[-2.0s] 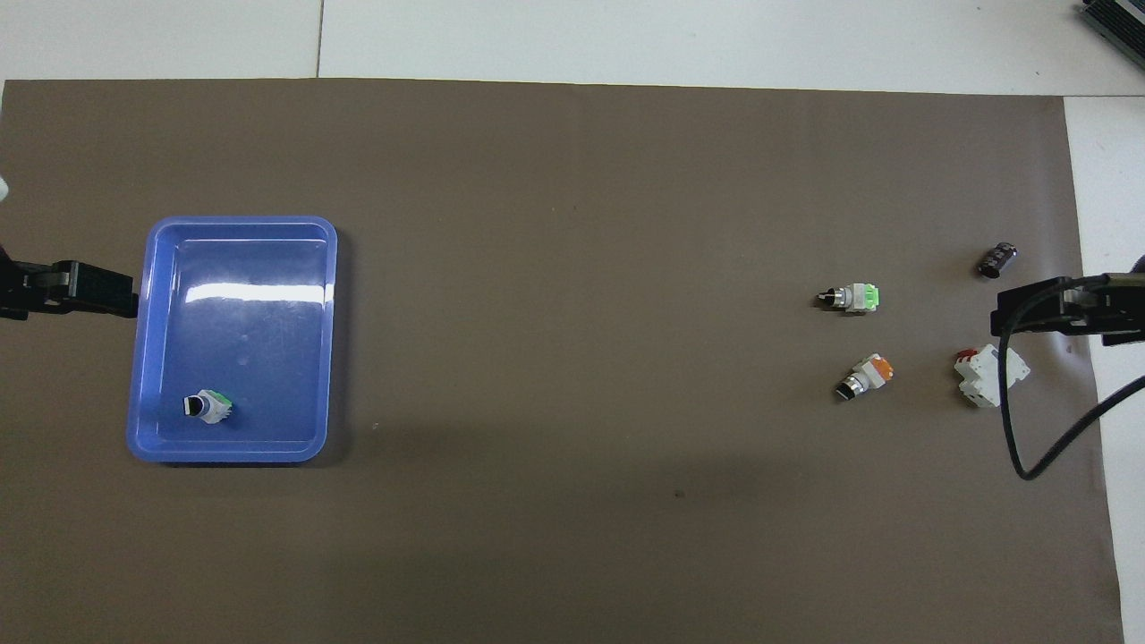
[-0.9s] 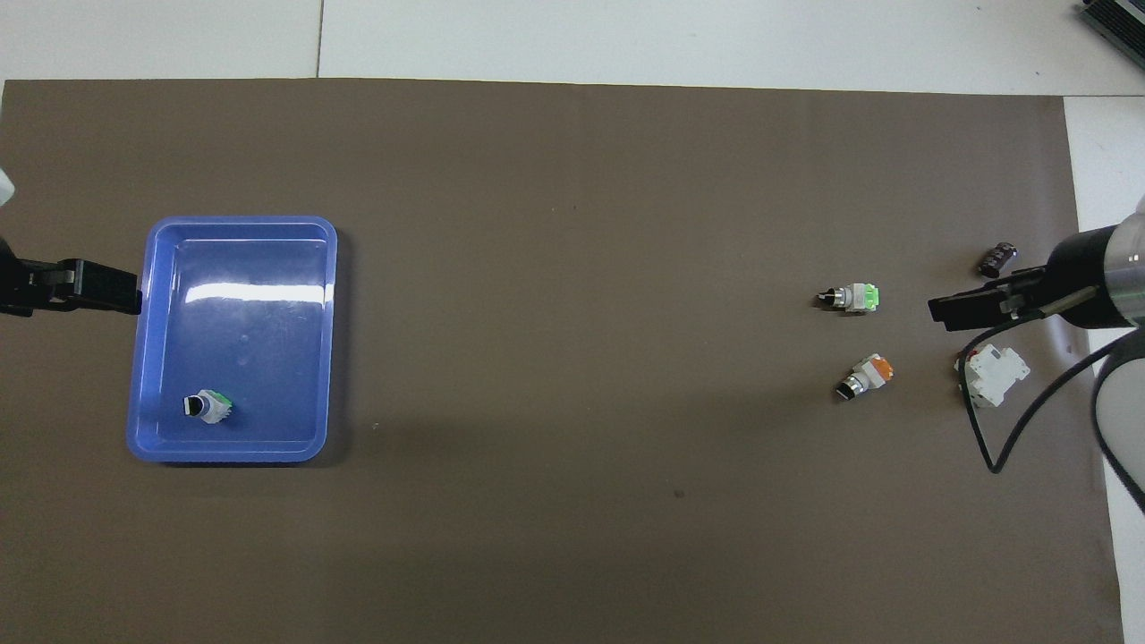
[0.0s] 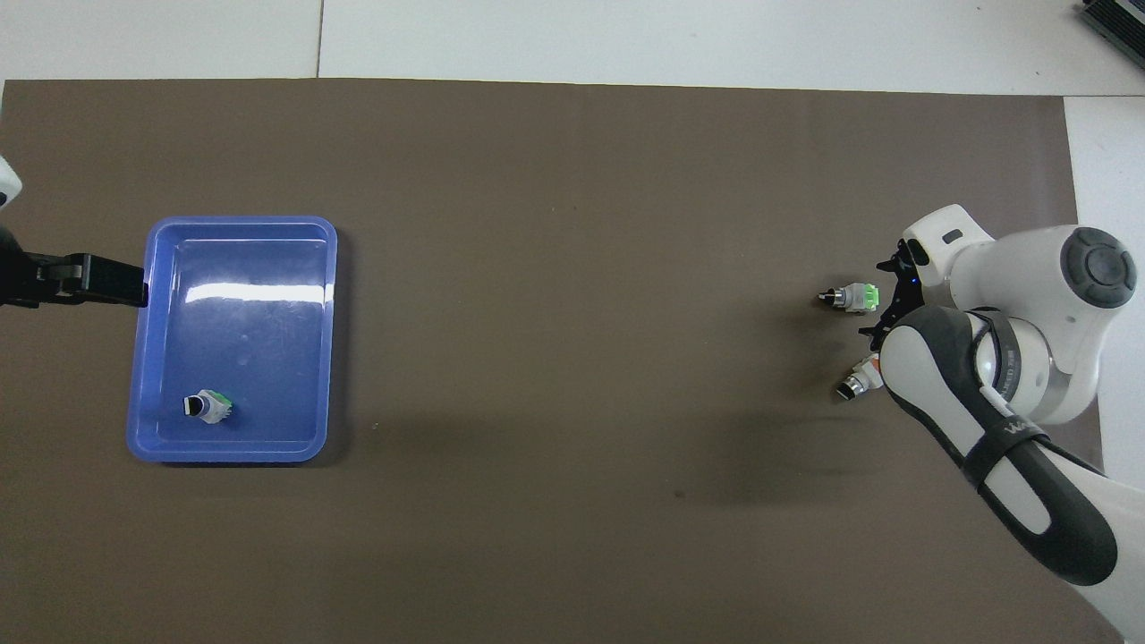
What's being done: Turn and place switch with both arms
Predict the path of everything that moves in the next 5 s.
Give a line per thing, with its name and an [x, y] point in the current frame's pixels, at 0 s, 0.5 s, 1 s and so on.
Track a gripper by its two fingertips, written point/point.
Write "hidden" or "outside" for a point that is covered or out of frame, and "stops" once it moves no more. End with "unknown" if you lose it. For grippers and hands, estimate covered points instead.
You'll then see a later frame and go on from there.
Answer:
white rotary switch with green block: [850, 297] [849, 297] [844, 305] [715, 298] [619, 298] [511, 342] [480, 353] [424, 356] [407, 361] stops
robot's left gripper: [134, 294]/[31, 295] [140, 296]/[38, 297] [141, 299]/[39, 299] [140, 300]/[38, 300] [145, 306]/[45, 306] [184, 311]/[117, 329] [215, 313]/[179, 351] [259, 334]/[239, 377] [327, 349]/[310, 388] [346, 337]/[333, 369] [343, 326]/[332, 355]
robot's right gripper: [881, 269]/[864, 329] [867, 273]/[856, 329] [859, 291]/[857, 317] [728, 278]/[728, 308] [578, 293]/[576, 331] [509, 316]/[504, 359] [482, 331]/[477, 374] [445, 325]/[438, 369] [433, 333]/[427, 377] stops

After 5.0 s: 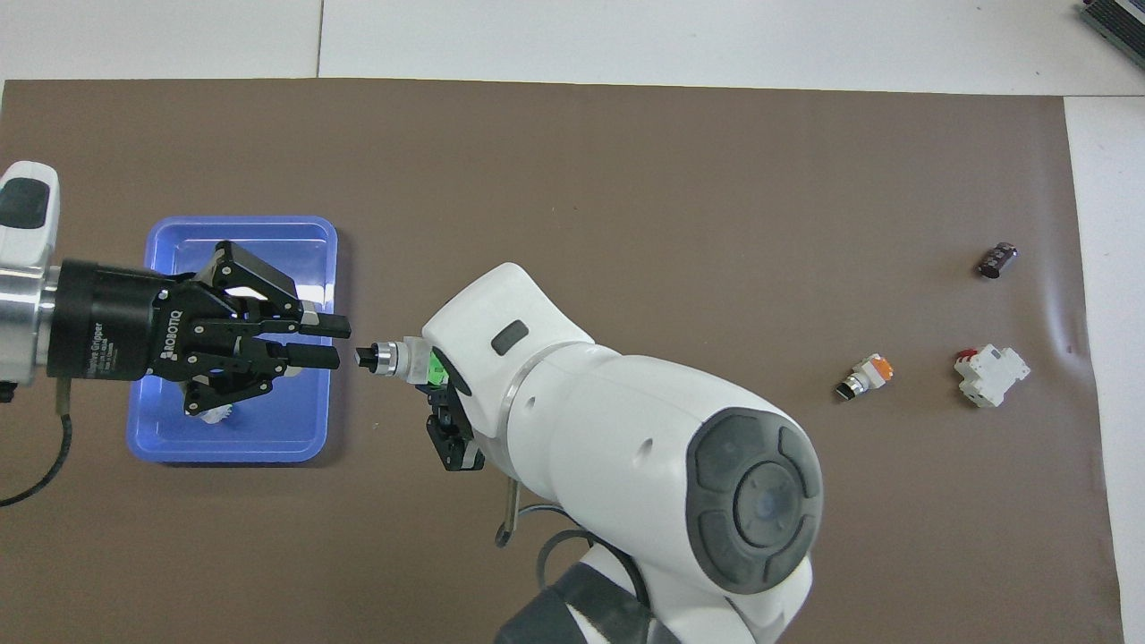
white rotary switch with green block: [406, 361] [406, 361] [407, 360] [408, 356] [412, 354] [416, 350] [419, 349] [419, 349] [418, 349] [413, 342] [374, 356]
robot's left gripper: [343, 326]/[332, 355] [356, 332]/[345, 360] [368, 331]/[358, 357] [364, 336]/[359, 351] [364, 339]/[361, 349] [370, 338]/[368, 350] [370, 343]/[371, 354] [370, 347]/[372, 356] [369, 351]/[372, 356] [366, 344]/[369, 349] [345, 350]/[350, 356]
robot's right gripper: [433, 333]/[426, 377] [433, 333]/[427, 377] [433, 332]/[426, 376] [435, 328]/[427, 372] [436, 327]/[429, 371] [442, 324]/[434, 367] [443, 322]/[436, 366] [443, 323]/[435, 366] [442, 324]/[433, 366] [440, 310]/[424, 387] [529, 241]/[499, 336]

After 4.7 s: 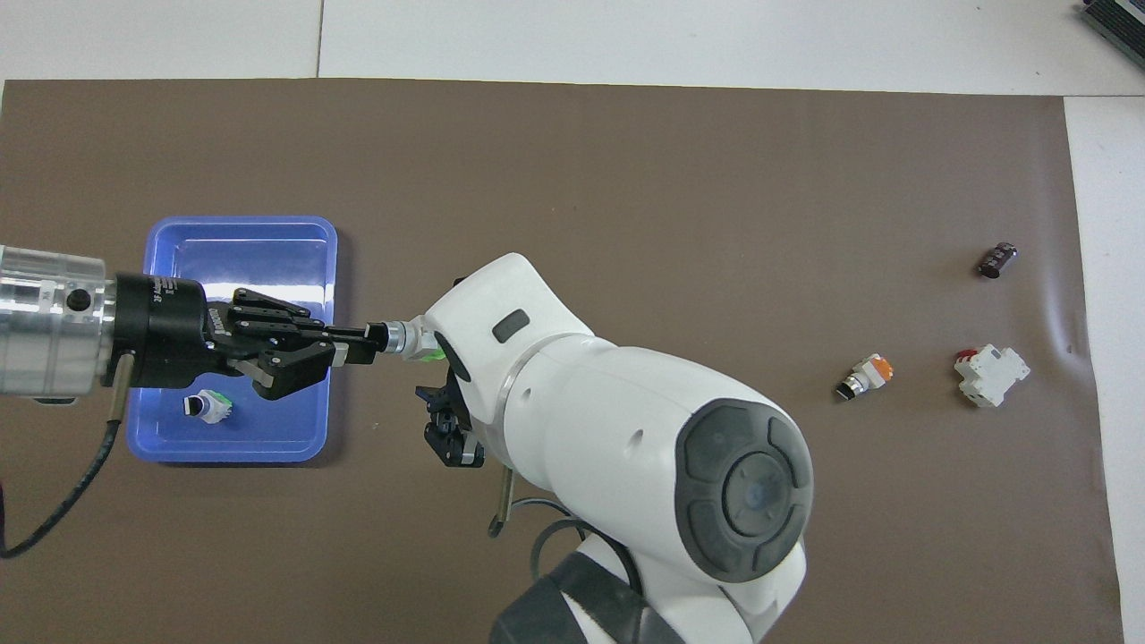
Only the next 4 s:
white rotary switch with green block: [412, 338] [356, 364] [300, 388] [248, 399] [213, 407] [240, 395] [274, 351] stops
robot's left gripper: [366, 342]/[369, 348] [331, 356]/[335, 362] [262, 381]/[263, 390] [198, 385]/[192, 393] [186, 405]/[177, 408] [203, 396]/[191, 396] [199, 362]/[161, 360] [176, 348]/[131, 342] [171, 317]/[105, 307]
robot's right gripper: [444, 300]/[424, 399] [592, 201]/[554, 293] [761, 146]/[693, 212] [927, 196]/[840, 221] [1140, 250]/[1030, 259] outside/[1055, 302] outside/[1052, 304] outside/[1042, 308] [1137, 336]/[1032, 326]

